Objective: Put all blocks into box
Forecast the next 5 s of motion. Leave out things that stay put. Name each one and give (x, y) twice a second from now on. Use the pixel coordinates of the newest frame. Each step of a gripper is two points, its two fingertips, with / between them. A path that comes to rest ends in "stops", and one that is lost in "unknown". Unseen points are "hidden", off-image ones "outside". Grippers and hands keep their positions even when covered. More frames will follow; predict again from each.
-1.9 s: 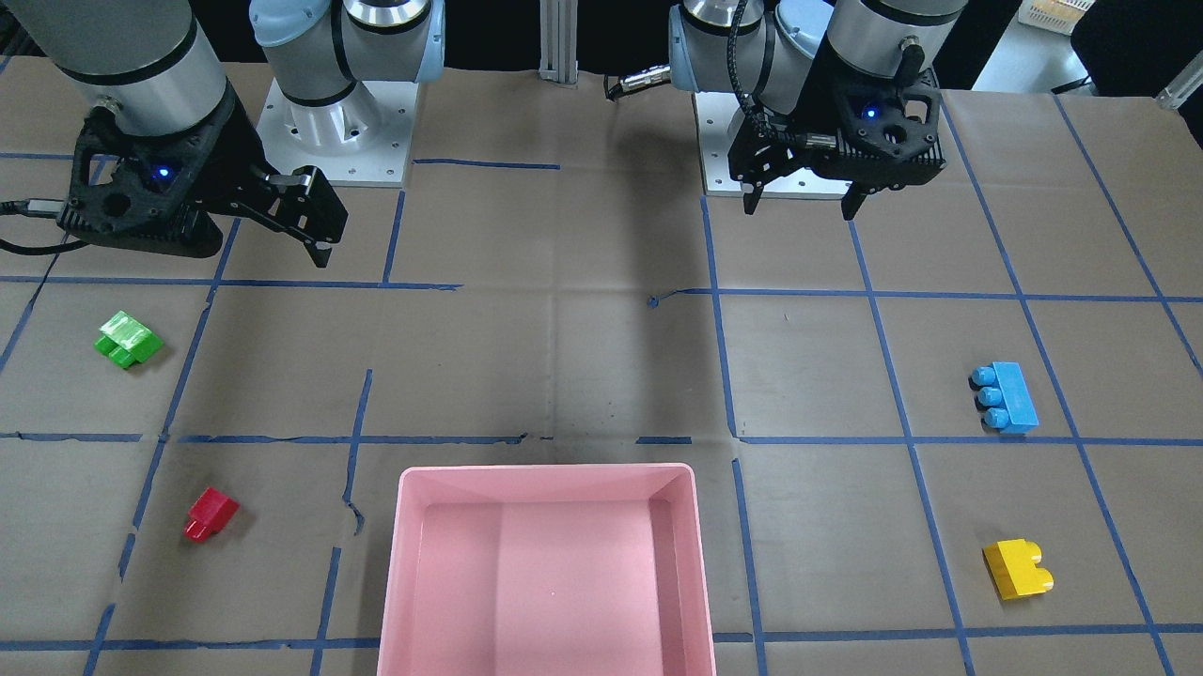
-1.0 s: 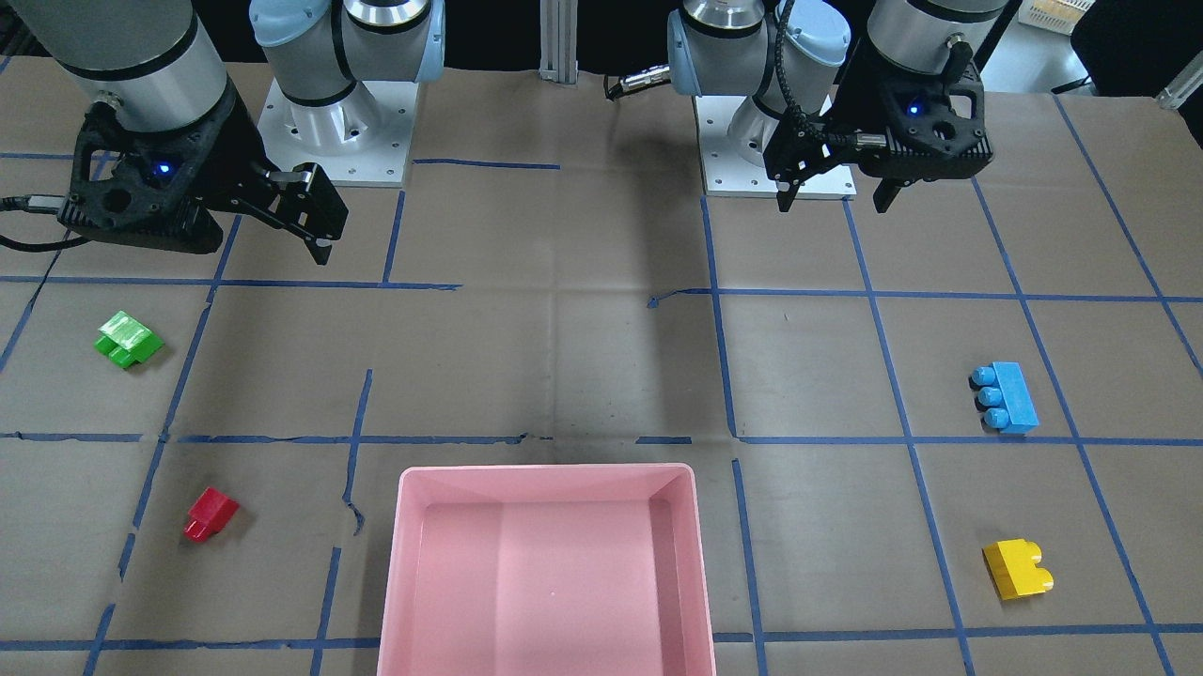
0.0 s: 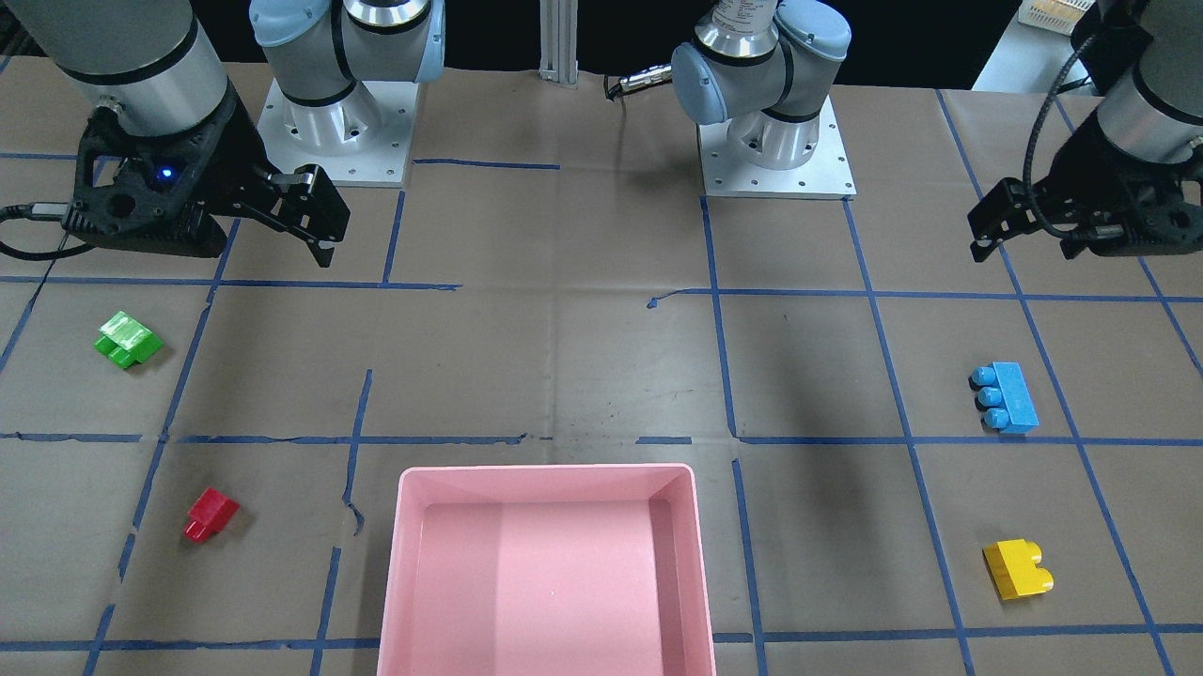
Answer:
blue block: (1004, 398) (1004, 398) (1004, 398) (1004, 398) (1002, 406) (1000, 416) (985, 430) (800, 508) (695, 565) (619, 607) (622, 607)
green block: (128, 340) (128, 340) (128, 340) (128, 340) (128, 340) (128, 340) (128, 340) (127, 340) (75, 365) (50, 402) (94, 469)
robot's left gripper: (1057, 260)/(974, 261) (1075, 368)/(997, 354) (1055, 415)/(988, 397) (1027, 417)/(967, 404) (1012, 414)/(967, 405) (1018, 413)/(977, 405) (1000, 451)/(952, 447) (821, 526)/(764, 525) (665, 574)/(605, 578) (683, 575)/(595, 582) (860, 579)/(774, 588)
robot's right gripper: (326, 261)/(226, 252) (257, 273)/(152, 268) (67, 306)/outside (34, 348)/outside (94, 368)/(39, 334) (137, 357)/(87, 326) (143, 355)/(93, 324) (142, 352)/(104, 327) (104, 368)/(69, 343) (43, 412)/outside (113, 469)/(46, 453)

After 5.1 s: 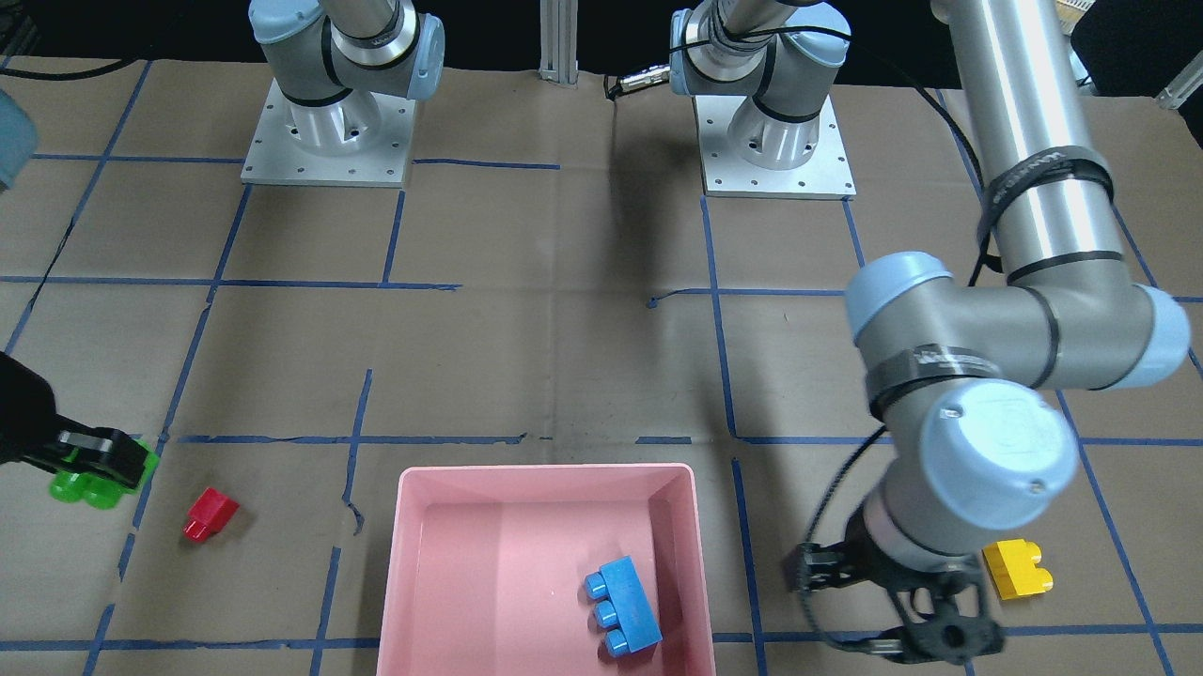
green block: (100, 477) (311, 531) (463, 573) (441, 583) stops
yellow block: (1017, 567) (1017, 567) (1017, 567) (1017, 567) (1010, 571) (998, 575) (856, 575) (689, 572) (640, 555) (590, 538) (541, 520)
red block: (211, 513) (211, 513) (211, 513) (211, 513) (211, 513) (211, 513) (211, 513) (210, 513) (200, 521) (190, 528) (180, 536)
robot's left gripper: (885, 576)/(799, 587) (1045, 562)/(966, 571) (1083, 564)/(1010, 569) (1055, 558)/(988, 561) (1043, 559)/(981, 561) (1010, 564)/(965, 564) (895, 562)/(847, 564) (708, 560)/(655, 559) (670, 537)/(589, 546) (723, 443)/(635, 443) (802, 295)/(705, 286)
robot's right gripper: (136, 477)/(68, 462) (375, 539)/(305, 531) (509, 567)/(444, 557) (530, 569)/(445, 556) (466, 536)/(375, 524) (239, 541)/(151, 516) (172, 568)/(98, 529) (202, 542)/(145, 502) (229, 526)/(185, 492) (221, 525)/(202, 507) (195, 549)/(178, 529)

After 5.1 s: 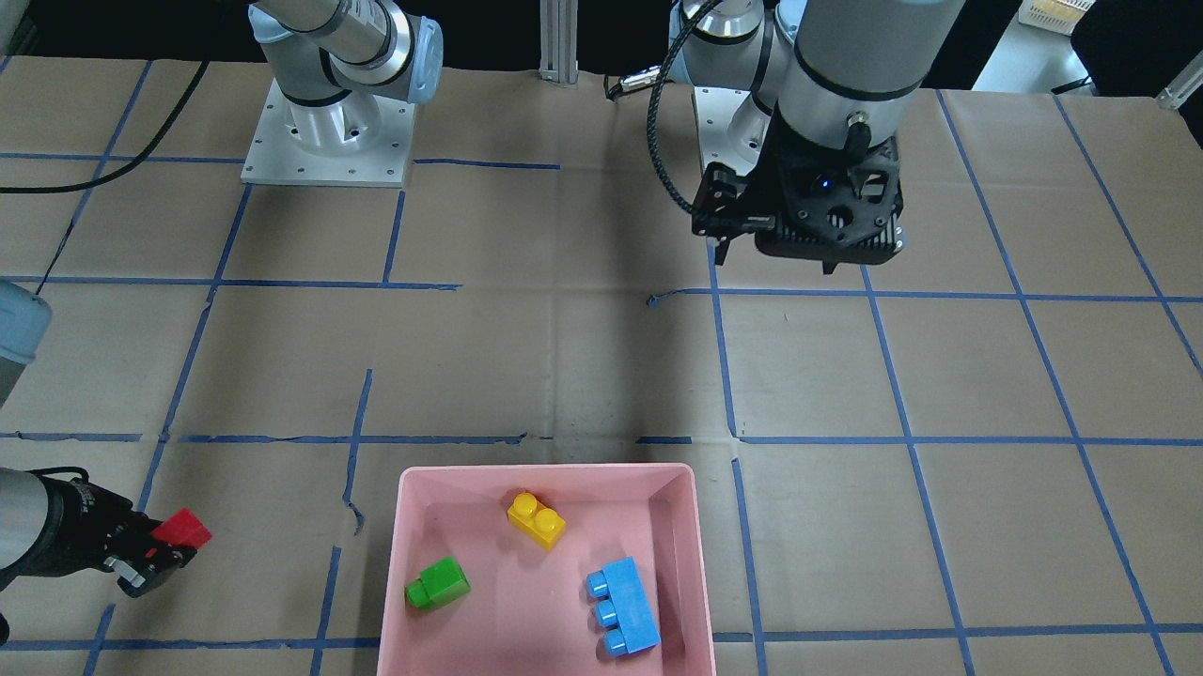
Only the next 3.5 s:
red block: (179, 537) (305, 552) (465, 574) (532, 598) (508, 623) (484, 650) (470, 667) (470, 667)
robot's left gripper: (816, 276)/(719, 268) (865, 206)/(769, 202) (873, 198)/(779, 196) (875, 198)/(781, 195) (875, 196)/(780, 193) (896, 135)/(799, 136) (919, 122)/(817, 124) (866, 242)/(772, 238)
robot's right gripper: (194, 554)/(176, 533) (297, 575)/(271, 557) (490, 590)/(462, 574) (566, 608)/(525, 588) (507, 624)/(431, 591) (494, 588)/(417, 560) (396, 490)/(305, 472) (333, 325)/(237, 313)

